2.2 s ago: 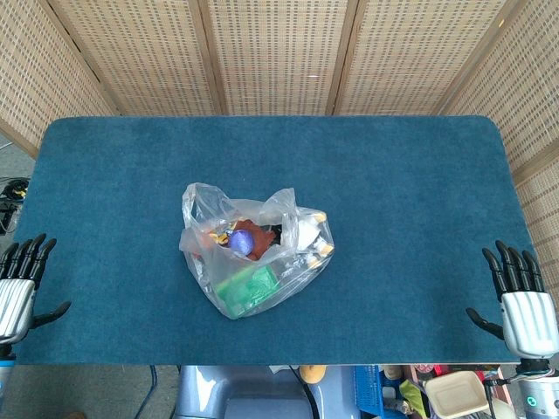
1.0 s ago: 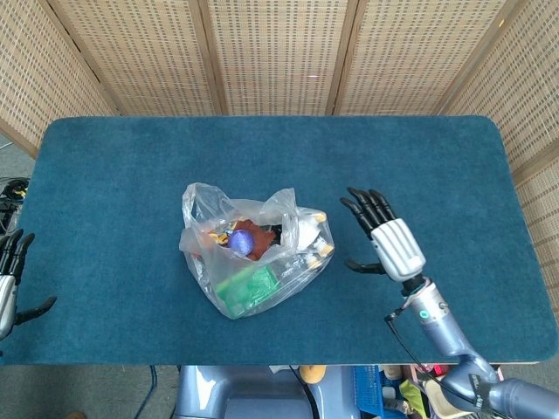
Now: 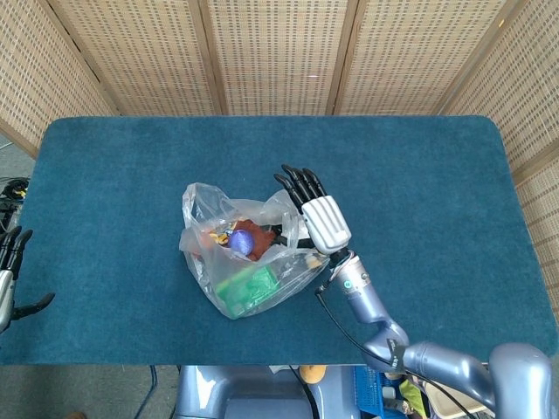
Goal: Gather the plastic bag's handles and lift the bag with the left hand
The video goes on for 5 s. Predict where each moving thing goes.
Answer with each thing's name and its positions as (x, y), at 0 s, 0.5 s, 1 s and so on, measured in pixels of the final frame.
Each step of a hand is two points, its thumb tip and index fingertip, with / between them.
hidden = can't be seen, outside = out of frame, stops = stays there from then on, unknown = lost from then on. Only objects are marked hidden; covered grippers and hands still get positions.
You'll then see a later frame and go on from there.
left robot hand: (54, 293)/(32, 230) (52, 292)/(29, 228) (55, 291)/(32, 228) (57, 291)/(35, 228) (75, 290)/(57, 226) (121, 278)/(114, 212) (154, 259)/(164, 204) (182, 242)/(199, 194) (198, 234)/(215, 191) (203, 227)/(218, 187) (202, 229)/(224, 202)
right robot hand: (276, 237)/(274, 175) (259, 218)/(269, 152) (256, 209)/(278, 141) (265, 196)/(278, 140) (268, 201)/(264, 153) (270, 204)/(263, 156) (274, 205)/(267, 158) (274, 208)/(266, 161) (273, 210)/(265, 163) (272, 212)/(263, 166) (275, 214)/(267, 167)

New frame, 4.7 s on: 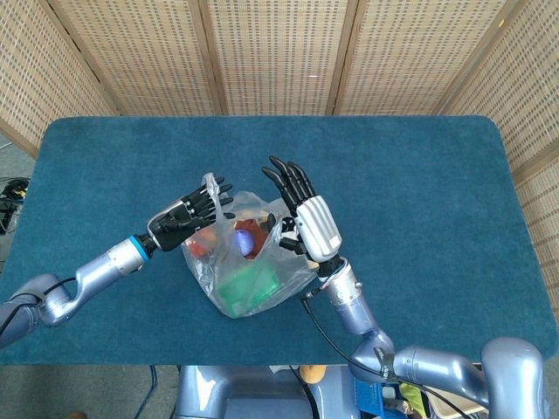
left robot hand: (214, 219)/(224, 179) (196, 235)/(224, 213) (198, 242)/(238, 224) (216, 249)/(253, 224) (230, 260)/(263, 232) (244, 267)/(275, 237) (250, 274)/(283, 240) (263, 285)/(293, 247) (265, 292)/(298, 254) (271, 292)/(305, 257) (271, 289)/(307, 257)
right robot hand: (271, 215)/(263, 168) (277, 214)/(269, 167) (274, 216)/(265, 168) (261, 228)/(245, 172) (244, 216)/(225, 168) (223, 215)/(201, 170) (215, 212)/(192, 167) (212, 223)/(186, 165) (233, 214)/(193, 152) (245, 219)/(201, 160) (260, 225)/(220, 168)

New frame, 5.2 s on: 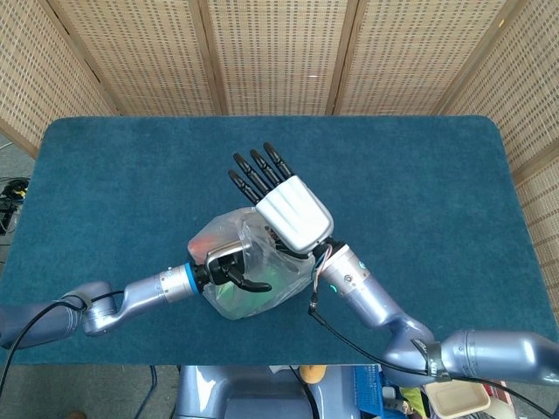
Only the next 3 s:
clear plastic bag filled with items: (259, 258) (260, 257) (264, 256) (260, 245) (243, 255) (210, 274) (213, 254)
left robot hand: (271, 287)/(307, 257) (269, 286)/(308, 253) (263, 277)/(306, 244) (225, 249)/(273, 219) (202, 242)/(245, 218) (192, 251)/(193, 231) (169, 255)/(166, 242)
right robot hand: (267, 228)/(230, 172) (351, 216)/(317, 154) (438, 223)/(430, 160) (431, 265)/(425, 209) (428, 277)/(427, 222) (425, 285)/(430, 229) (425, 290)/(432, 234)

